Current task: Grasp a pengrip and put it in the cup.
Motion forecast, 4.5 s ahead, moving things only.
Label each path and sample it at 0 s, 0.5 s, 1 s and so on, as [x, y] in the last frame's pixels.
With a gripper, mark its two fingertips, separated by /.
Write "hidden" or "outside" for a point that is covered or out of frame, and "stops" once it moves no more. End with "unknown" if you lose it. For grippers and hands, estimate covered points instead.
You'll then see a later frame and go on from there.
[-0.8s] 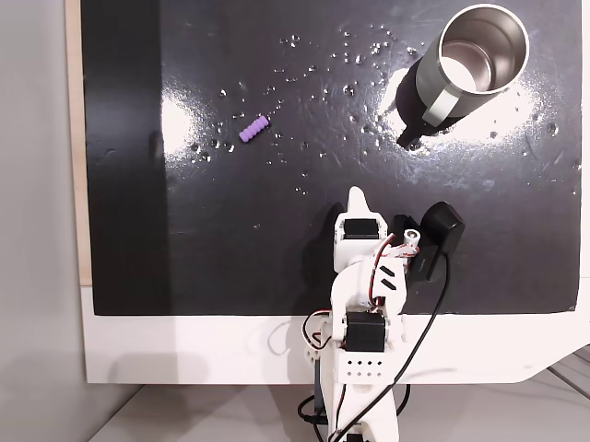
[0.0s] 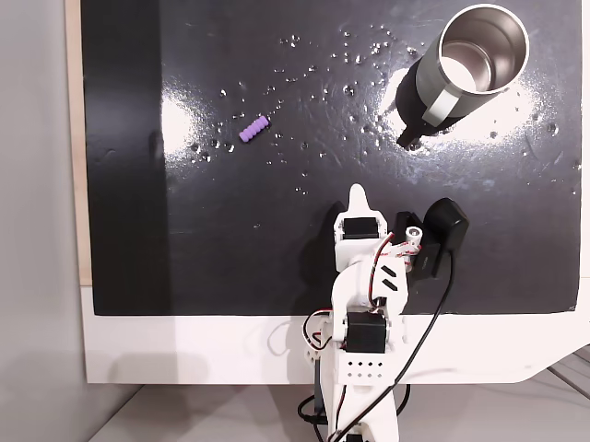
purple ribbed pen grip: [254, 129] [254, 129] [254, 129] [254, 129] hidden hidden hidden [372, 58] [446, 59] [473, 64]
gripper: [362, 193]/[362, 193] [341, 148]/[341, 148] [300, 128]/[298, 122] [281, 129]/[271, 102] [273, 130]/[264, 106] [267, 136]/[256, 113] [266, 138]/[266, 137] [323, 82]/[323, 81] [474, 65]/[474, 65] [488, 73]/[488, 73]

